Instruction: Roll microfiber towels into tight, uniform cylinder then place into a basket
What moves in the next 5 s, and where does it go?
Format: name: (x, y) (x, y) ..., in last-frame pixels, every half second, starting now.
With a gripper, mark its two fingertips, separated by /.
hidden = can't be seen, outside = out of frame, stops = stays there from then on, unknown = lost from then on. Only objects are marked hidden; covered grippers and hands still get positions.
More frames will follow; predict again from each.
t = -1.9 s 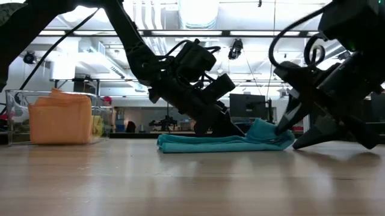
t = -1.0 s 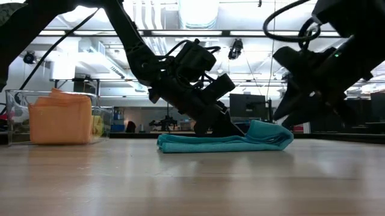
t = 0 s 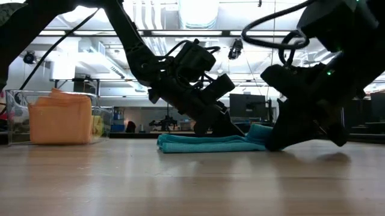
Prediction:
teal microfiber towel: (228, 141) (229, 141) (228, 140) (226, 140) (226, 140) (225, 141) (222, 143) (225, 142) (224, 141) (220, 140) (220, 140)
robot's left gripper: (245, 148)/(245, 148) (245, 148)/(245, 148) (245, 148)/(245, 148) (245, 149)/(245, 149) (245, 148)/(245, 148) (245, 148)/(245, 148) (245, 147)/(245, 147) (245, 148)/(245, 148) (239, 142)/(239, 142) (232, 141)/(232, 141) (232, 141)/(232, 141)
robot's right gripper: (269, 149)/(269, 149) (265, 109)/(265, 109) (277, 145)/(277, 145) (286, 142)/(286, 142) (270, 120)/(270, 120) (250, 130)/(250, 130) (249, 146)/(249, 146) (267, 141)/(267, 141) (289, 117)/(289, 117) (292, 136)/(294, 136) (268, 127)/(280, 134)

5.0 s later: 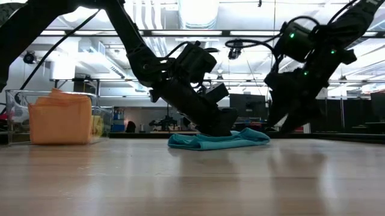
teal microfiber towel: (220, 140) (220, 140) (219, 140) (224, 140) (231, 141) (228, 141) (229, 139) (231, 138) (238, 137) stops
robot's left gripper: (232, 141)/(232, 141) (232, 141)/(232, 141) (232, 141)/(232, 141) (232, 141)/(232, 141) (241, 115)/(241, 115) (249, 132)/(249, 132) (249, 135)/(249, 135) (237, 135)/(237, 135) (238, 137)/(238, 137) (241, 142)/(241, 142) (237, 139)/(237, 139)
robot's right gripper: (268, 127)/(280, 134) (271, 136)/(271, 137) (266, 144)/(265, 142) (265, 143)/(265, 143) (267, 140)/(267, 140) (265, 136)/(265, 136) (256, 125)/(256, 125) (258, 123)/(258, 123) (256, 121)/(256, 121) (253, 115)/(253, 115) (254, 114)/(254, 114)

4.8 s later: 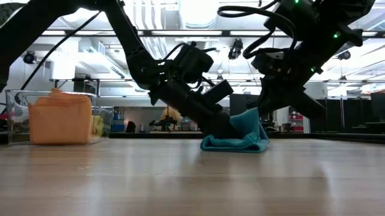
robot's left gripper: (240, 141)/(240, 141) (236, 138)/(236, 138) (244, 137)/(244, 137) (235, 125)/(235, 125) (225, 134)/(225, 134) (234, 145)/(234, 145) (235, 146)/(235, 146) (234, 146)/(234, 146) (234, 146)/(234, 146) (228, 133)/(228, 133) (212, 129)/(212, 129)
robot's right gripper: (254, 115)/(254, 115) (255, 114)/(255, 114) (254, 115)/(254, 115) (254, 115)/(254, 115) (258, 113)/(258, 113) (256, 109)/(256, 109) (266, 113)/(266, 113) (260, 129)/(260, 129) (255, 123)/(255, 123) (258, 126)/(258, 126) (258, 126)/(258, 126)

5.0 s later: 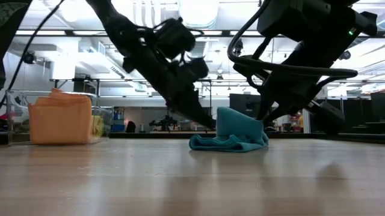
teal microfiber towel: (233, 133) (232, 134) (232, 135) (231, 137) (231, 137) (232, 135) (232, 135) (229, 139) stops
robot's left gripper: (212, 129)/(212, 129) (221, 91)/(221, 91) (234, 105)/(234, 105) (222, 125)/(222, 125) (220, 137)/(220, 137) (219, 138)/(219, 138) (219, 137)/(219, 137) (220, 137)/(220, 137) (213, 116)/(213, 116) (221, 124)/(221, 124) (220, 144)/(220, 144)
robot's right gripper: (258, 126)/(258, 126) (257, 126)/(257, 126) (257, 125)/(256, 125) (256, 125)/(256, 125) (255, 124)/(254, 124) (266, 110)/(260, 103) (245, 105)/(245, 105) (235, 131)/(235, 131) (233, 141)/(233, 141) (233, 140)/(233, 140) (235, 137)/(235, 137)

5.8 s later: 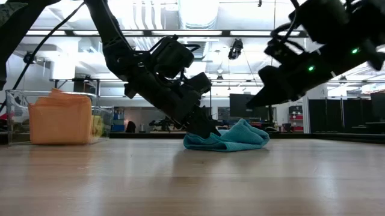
robot's right gripper: (250, 104)/(250, 104) (226, 124)/(226, 124) (229, 139)/(229, 139) (250, 125)/(250, 125) (258, 143)/(258, 143) (243, 119)/(243, 119) (248, 134)/(248, 134) (256, 141)/(256, 141) (256, 126)/(256, 126) (254, 99)/(254, 99) (290, 145)/(285, 138)

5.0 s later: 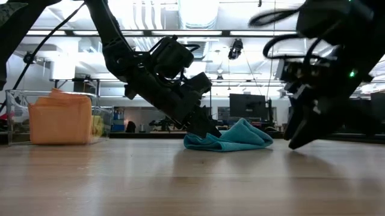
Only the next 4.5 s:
teal microfiber towel: (230, 137) (230, 137) (230, 137) (227, 137) (223, 137) (220, 136) (220, 136) (220, 136) (221, 135) (222, 132)
robot's left gripper: (222, 143)/(222, 143) (222, 142)/(222, 142) (222, 143)/(222, 143) (218, 140)/(218, 140) (216, 136)/(216, 136) (215, 138)/(215, 138) (215, 138)/(215, 138) (214, 139)/(214, 139) (214, 126)/(214, 126) (212, 112)/(212, 112)
robot's right gripper: (290, 145)/(285, 138) (275, 138)/(270, 131) (275, 141)/(271, 139) (275, 129)/(271, 128) (259, 118)/(264, 119) (260, 128)/(260, 125) (247, 138)/(245, 135) (245, 143)/(243, 140) (244, 135)/(244, 135) (243, 125)/(243, 125)

